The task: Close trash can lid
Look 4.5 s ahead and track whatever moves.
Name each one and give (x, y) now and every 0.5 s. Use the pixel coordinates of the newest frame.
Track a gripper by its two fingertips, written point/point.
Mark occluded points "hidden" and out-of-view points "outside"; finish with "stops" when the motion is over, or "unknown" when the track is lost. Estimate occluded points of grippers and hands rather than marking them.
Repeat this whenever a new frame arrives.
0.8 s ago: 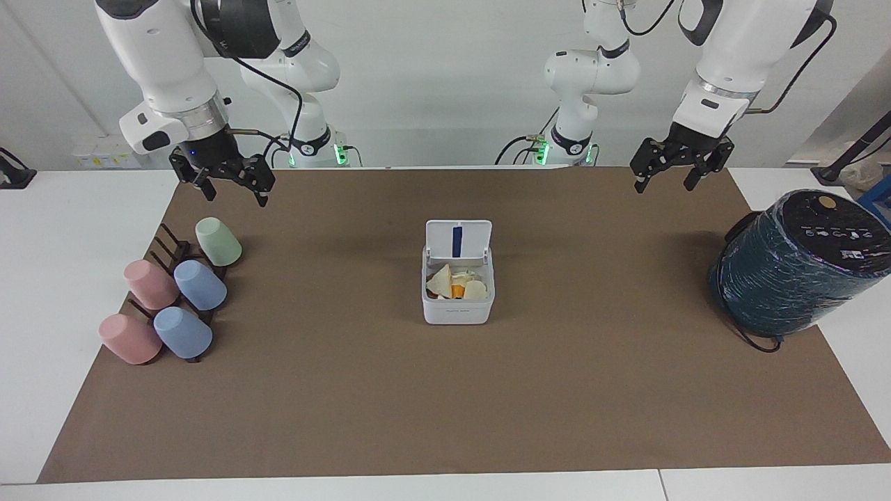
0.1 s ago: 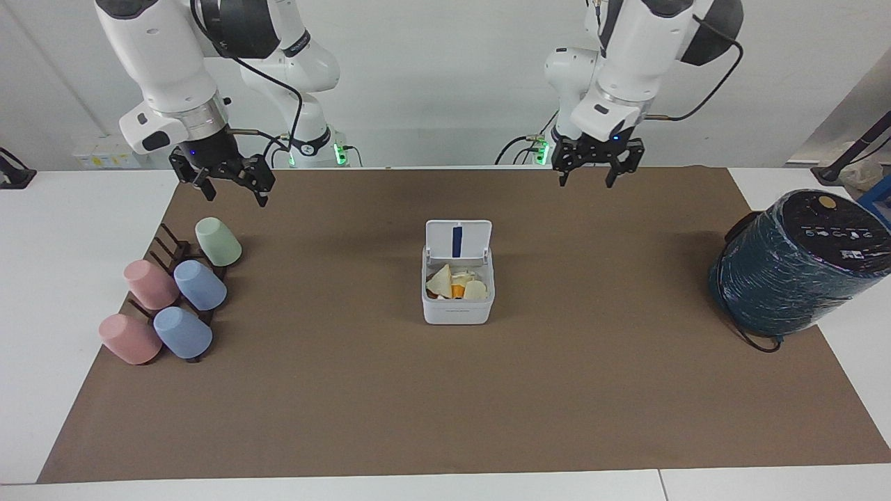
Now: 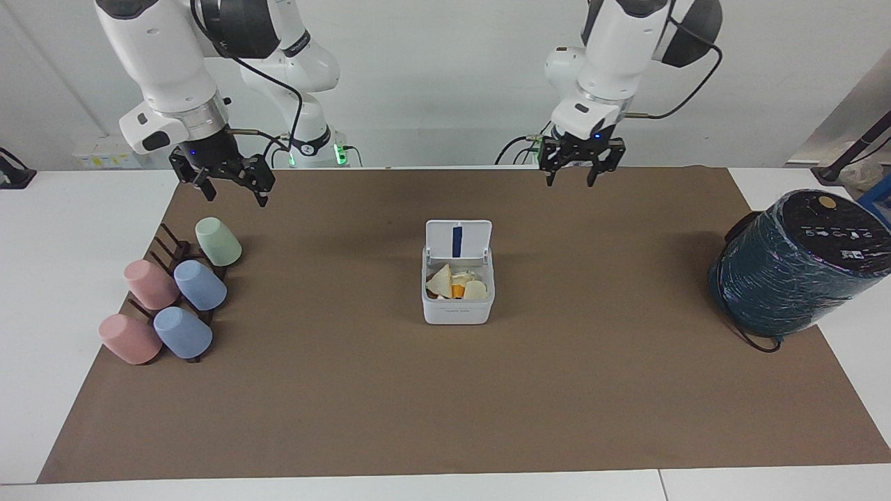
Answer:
white trash can lid: (458, 238) (458, 238) (458, 238) (458, 244) (458, 259) (458, 269) stops
right gripper: (548, 185)/(590, 186) (476, 180)/(496, 181) (446, 204)/(463, 205) (439, 235)/(455, 236) (448, 266)/(460, 267) (450, 281)/(459, 283) (475, 289)/(486, 289) (555, 291)/(567, 290) (642, 274)/(654, 273) (674, 255)/(697, 252)

